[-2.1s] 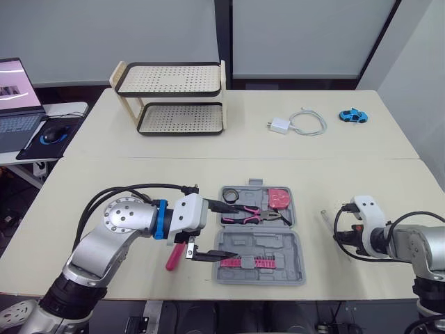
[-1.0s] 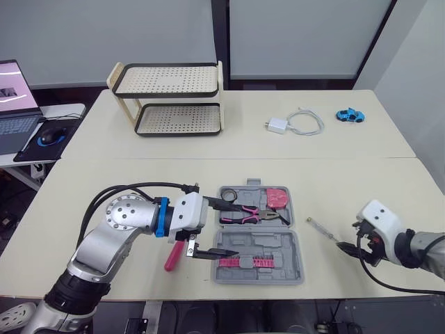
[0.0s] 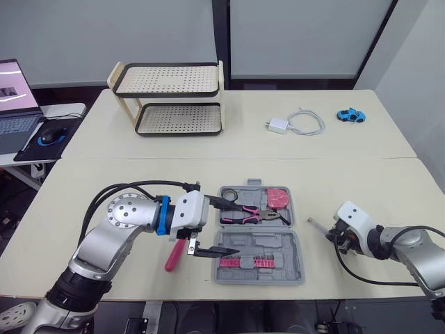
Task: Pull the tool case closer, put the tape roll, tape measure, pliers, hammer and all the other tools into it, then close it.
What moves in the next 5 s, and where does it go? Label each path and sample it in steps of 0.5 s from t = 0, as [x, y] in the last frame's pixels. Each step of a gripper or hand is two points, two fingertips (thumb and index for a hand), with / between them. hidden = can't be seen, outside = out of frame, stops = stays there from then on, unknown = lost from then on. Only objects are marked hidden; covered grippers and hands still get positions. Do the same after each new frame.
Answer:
clear voltage tester screwdriver: [327, 233] [331, 230] [308, 230] [267, 233] [248, 235] [246, 235] stops
left gripper: [243, 209]/[241, 251] [233, 207]/[230, 248] [219, 211]/[215, 252] [202, 219]/[198, 259] [196, 223]/[192, 262] [199, 223]/[195, 262] [200, 223]/[196, 263] [202, 223]/[198, 263] [204, 223]/[200, 263] stops
right gripper: [331, 230]/[325, 236] [334, 228]/[328, 233] [311, 229]/[307, 233] [269, 231]/[268, 236] [250, 233]/[250, 238] [245, 233]/[245, 238] [244, 233]/[244, 240] [243, 232]/[243, 239] stops

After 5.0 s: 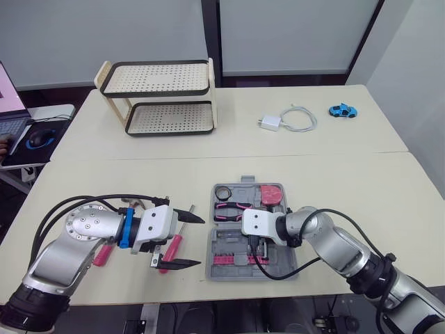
left gripper: [205, 223]/[202, 262] [135, 174]/[155, 196] [88, 202]/[114, 211] [41, 231]/[72, 225] [45, 231]/[75, 232] [49, 228]/[75, 243] [58, 227]/[84, 240] [73, 223]/[99, 232] [109, 205]/[133, 213] [120, 204]/[143, 211] [124, 208]/[140, 213]
right gripper: [243, 233]/[243, 236] [286, 197]/[287, 199] [339, 208]/[327, 218] [391, 218]/[367, 237] [385, 218]/[368, 244] [365, 215]/[360, 251] [329, 193]/[328, 232] [296, 176]/[298, 217] [279, 177]/[280, 219] stops
person's hand: [1, 138]/[11, 135] [18, 125]/[36, 117] [28, 128]/[47, 121] [37, 131]/[58, 125] stops

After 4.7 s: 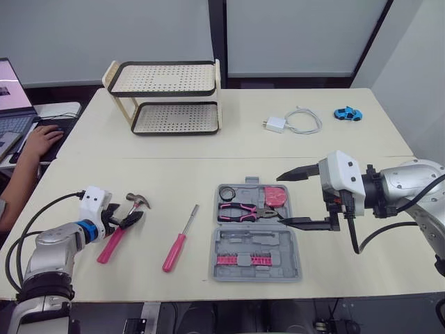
pink-handled hammer: [124, 226] [124, 227] [120, 231] [116, 234] [119, 232] [122, 229] [120, 230] [121, 227] [124, 222] [169, 222] [222, 227]
left gripper: [120, 205]/[143, 212] [127, 210]/[138, 214] [138, 205]/[145, 208] [149, 199]/[152, 202] [133, 207]/[144, 215] [117, 215]/[136, 230] [128, 212]/[145, 226] [132, 211]/[142, 219] [138, 209]/[142, 212] [185, 213]/[188, 218] [239, 223]/[241, 228]
right gripper: [276, 180]/[277, 221] [277, 180]/[277, 221] [294, 186]/[291, 227] [311, 192]/[305, 233] [293, 192]/[290, 235] [271, 192]/[272, 237] [271, 193]/[271, 238] [274, 192]/[273, 236] [276, 192]/[274, 236] [294, 201]/[293, 244] [313, 211]/[314, 253]
person's hand: [33, 131]/[56, 126] [36, 131]/[60, 126] [33, 133]/[56, 128] [30, 135]/[53, 130] [34, 133]/[56, 127] [37, 130]/[60, 124] [34, 131]/[57, 126] [35, 131]/[58, 126] [36, 130]/[55, 125] [18, 124]/[29, 116] [0, 117]/[8, 109]

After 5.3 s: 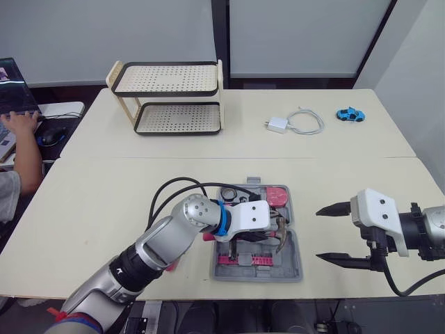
pink-handled hammer: [250, 235] [257, 245] stops
left gripper: [266, 233]/[268, 237] [272, 243]/[274, 248] [273, 247]/[275, 253] [277, 246]/[279, 251] [276, 230]/[281, 251] [268, 219]/[268, 238] [262, 241]/[263, 244] [260, 242]/[260, 246] [260, 241]/[260, 244] [241, 235]/[243, 238] [154, 229]/[161, 231]
right gripper: [316, 214]/[316, 255] [318, 218]/[319, 260] [318, 222]/[319, 263] [318, 223]/[319, 264] [318, 220]/[319, 261] [317, 219]/[316, 260] [315, 219]/[313, 261] [314, 220]/[313, 261] [315, 218]/[313, 259] [320, 215]/[316, 254] [344, 213]/[333, 246]
person's hand: [1, 115]/[13, 111] [3, 116]/[14, 112] [3, 116]/[15, 112] [5, 115]/[16, 112] [3, 113]/[15, 109] [14, 114]/[15, 106] [14, 115]/[15, 107] [11, 116]/[17, 109] [7, 119]/[18, 113] stops

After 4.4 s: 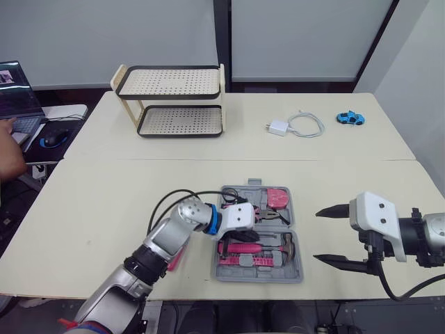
pink-handled screwdriver: [184, 240] [184, 240] [184, 240] [184, 240] [184, 240] [184, 240] [184, 240] [184, 238] [186, 236] [235, 251] [255, 266]
left gripper: [259, 237]/[259, 239] [171, 231]/[177, 232] [84, 225]/[95, 225] [72, 226]/[104, 229] [108, 227]/[137, 235] [156, 231]/[182, 237] [178, 240]/[200, 238] [183, 232]/[195, 236] [188, 230]/[196, 236] [237, 251]/[239, 258] [255, 264]/[257, 272]
right gripper: [315, 215]/[313, 255] [339, 213]/[330, 247] [364, 212]/[346, 239] [359, 208]/[346, 240] [317, 209]/[320, 253] [300, 206]/[306, 251] [301, 209]/[307, 254] [303, 211]/[309, 256] [313, 212]/[316, 256] [330, 224]/[328, 268] [334, 229]/[330, 271]
person's hand: [6, 124]/[15, 118] [6, 121]/[17, 116] [7, 119]/[19, 113] [0, 115]/[2, 108] [2, 117]/[5, 109] [3, 115]/[6, 107] [6, 115]/[10, 107] [12, 115]/[16, 105] [7, 113]/[11, 104] [1, 113]/[3, 105] [0, 112]/[3, 103]

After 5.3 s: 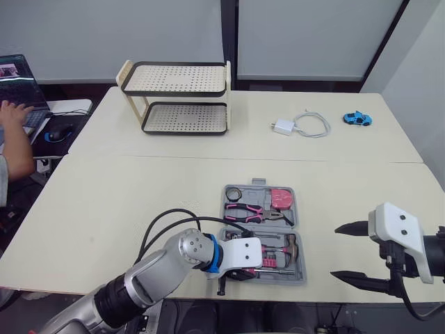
left gripper: [254, 269]/[256, 276] [256, 270]/[257, 277] [258, 271]/[259, 278] [256, 272]/[257, 277] [254, 273]/[255, 277] [251, 274]/[252, 277] [245, 268]/[246, 271] [215, 224]/[217, 227] [217, 220]/[219, 222] [222, 223]/[224, 225] [222, 228]/[224, 230]
right gripper: [334, 231]/[330, 273] [333, 234]/[330, 276] [333, 233]/[330, 276] [332, 231]/[328, 274] [330, 229]/[326, 272] [329, 228]/[324, 270] [326, 226]/[322, 263] [321, 226]/[318, 236] [307, 229]/[305, 232] [294, 228]/[292, 229] [291, 231]/[289, 232]
person's hand: [1, 111]/[5, 101] [7, 111]/[11, 102] [2, 112]/[5, 104] [3, 114]/[8, 105] [7, 116]/[13, 105] [10, 117]/[17, 106] [7, 117]/[16, 105] [4, 116]/[12, 104] [1, 115]/[4, 107] [0, 117]/[2, 111] [0, 118]/[3, 112]

